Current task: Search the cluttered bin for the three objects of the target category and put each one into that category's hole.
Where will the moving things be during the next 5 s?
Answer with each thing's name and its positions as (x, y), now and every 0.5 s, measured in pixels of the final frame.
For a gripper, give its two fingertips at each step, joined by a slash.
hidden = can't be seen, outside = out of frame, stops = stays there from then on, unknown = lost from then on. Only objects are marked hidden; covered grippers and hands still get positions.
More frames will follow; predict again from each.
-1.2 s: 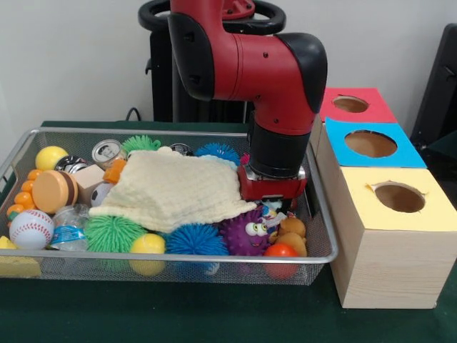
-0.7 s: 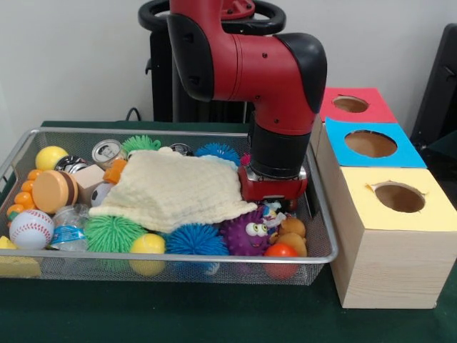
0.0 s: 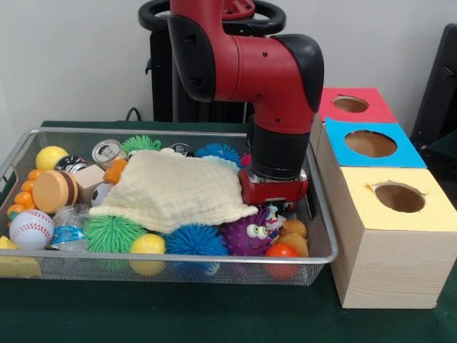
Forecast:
purple spiky toy with eyes: (246, 234) (243, 232) (239, 221) (240, 197) (239, 182) (233, 172) (233, 173) (242, 183) (269, 202) (253, 244) (249, 242)
multicolored patterned cloth: (271, 222) (269, 211) (261, 183) (268, 160) (268, 144) (261, 132) (261, 132) (271, 149) (291, 164) (276, 184) (273, 194)
light teal cloth: (237, 184) (237, 180) (244, 168) (248, 149) (246, 138) (240, 129) (239, 129) (246, 143) (255, 159) (253, 177) (256, 178)
pale yellow cloth: (176, 190) (172, 189) (167, 189) (161, 186) (158, 185) (154, 183) (154, 183) (161, 185) (171, 188) stops
aluminum drink can: hidden hidden hidden (238, 222) (241, 220) (242, 218) (242, 218) (241, 219) (242, 217) (247, 214) (244, 212)
gripper: (264, 236)/(263, 236) (261, 224)/(260, 224) (249, 188)/(247, 188) (259, 166)/(258, 166) (257, 150)/(256, 150) (252, 138)/(250, 138) (252, 138)/(250, 138) (259, 150)/(258, 150) (285, 170)/(284, 171) (283, 175)/(260, 180) (285, 177)/(261, 182)

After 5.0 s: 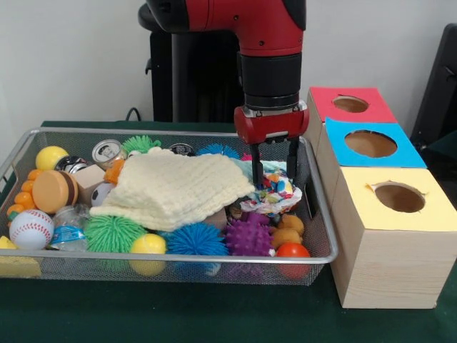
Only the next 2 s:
multicolored patterned cloth: (273, 194) (285, 198) (292, 206) stops
gripper: (285, 177)/(261, 182) (298, 176)/(275, 181) (308, 186)/(285, 191) (315, 194)/(292, 199) (283, 198)/(280, 199)

